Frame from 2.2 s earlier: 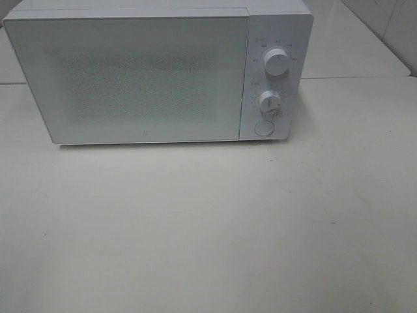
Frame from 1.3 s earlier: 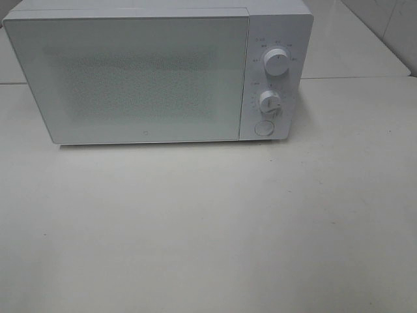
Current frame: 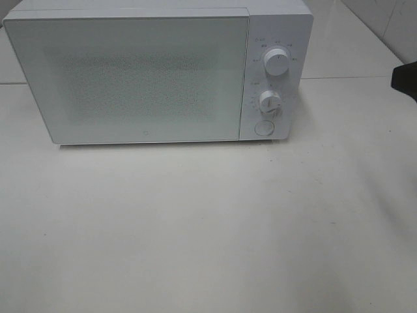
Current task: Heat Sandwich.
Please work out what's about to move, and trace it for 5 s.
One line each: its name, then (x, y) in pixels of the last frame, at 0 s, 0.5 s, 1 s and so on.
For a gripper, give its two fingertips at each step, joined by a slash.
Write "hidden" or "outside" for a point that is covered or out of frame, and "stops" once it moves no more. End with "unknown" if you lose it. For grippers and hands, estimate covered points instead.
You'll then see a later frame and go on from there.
black robot gripper: outside outside outside (326, 121)/(331, 120) (285, 139)/(289, 138) (263, 138)/(268, 138) (267, 136)/(270, 137) (273, 140)/(276, 142) (280, 143)/(281, 146) (284, 142)/(285, 146) (283, 137)/(283, 141)

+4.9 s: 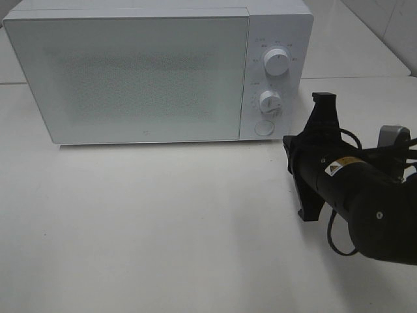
white microwave door: (134, 80) (134, 80) (134, 80) (134, 80) (134, 80) (134, 80) (106, 111) (72, 149) (65, 152) (58, 155) (51, 158)
black robot gripper: (286, 138)/(287, 142) (269, 131)/(270, 135) (264, 127)/(265, 131) (264, 124)/(265, 128) (263, 124)/(264, 128) (262, 124)/(263, 128) (262, 124)/(263, 128) (262, 124)/(263, 128) (264, 128)/(265, 132) (267, 132)/(267, 136) (269, 136)/(270, 140)

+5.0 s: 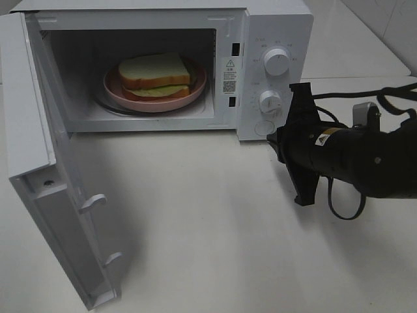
black robot gripper: (269, 136)/(270, 140) (258, 144)/(260, 147) (252, 151)/(255, 154) (264, 152)/(271, 157) (270, 156)/(280, 159) (273, 162)/(280, 147) (272, 173)/(274, 129) (251, 157)/(251, 112) (224, 145)/(225, 101) (196, 133)/(198, 93) (181, 126)/(184, 89)

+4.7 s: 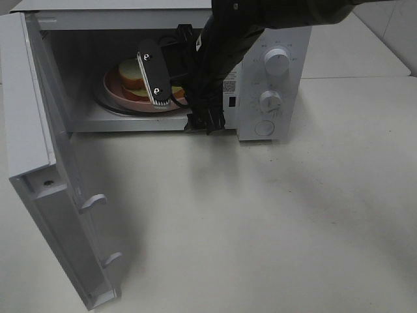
pink plate: (155, 85) (155, 85) (155, 85) (155, 84) (160, 80) (160, 85) (160, 90) (157, 96) (157, 100) (177, 106) (203, 112)
sandwich: (156, 77) (156, 77) (156, 77) (156, 76) (161, 73) (161, 77) (160, 82) (159, 89) (159, 92) (180, 96) (207, 101)
black robot gripper: (185, 128)/(188, 89) (178, 125)/(181, 89) (171, 121)/(175, 89) (171, 108)/(173, 97) (175, 103)/(175, 98) (175, 107)/(175, 103) (174, 113)/(174, 108) (173, 121)/(175, 116) (181, 131)/(182, 125) (209, 138)/(211, 132) (242, 145)/(244, 138)

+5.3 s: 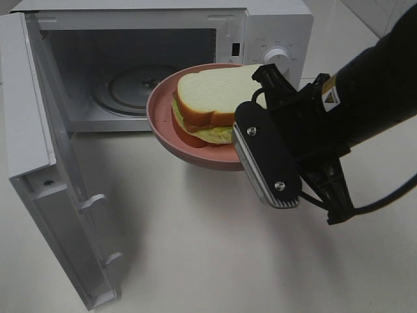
pink plate: (222, 117) (259, 133) (321, 126) (376, 126) (411, 130) (416, 141) (416, 154) (416, 177) (415, 193) (414, 200) (412, 206)
sandwich: (225, 105) (260, 119) (323, 112) (379, 115) hidden hidden hidden hidden hidden hidden (413, 203)
black robot gripper: (266, 153)/(268, 146) (311, 171)/(314, 164) (373, 164)/(376, 156) (400, 160)/(402, 154) (415, 157)/(416, 151) (414, 163)/(416, 157) (410, 174)/(415, 168) (393, 189)/(399, 184) (381, 204)/(387, 199) (374, 214)/(381, 210) (367, 225)/(375, 220)

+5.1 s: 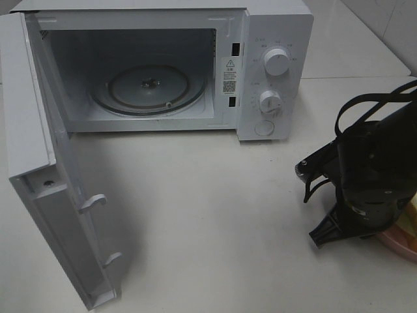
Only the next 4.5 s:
black robot gripper: (366, 227)/(374, 222) (354, 228)/(379, 210) (352, 225)/(387, 199) (379, 213)/(411, 193) outside outside outside outside outside outside

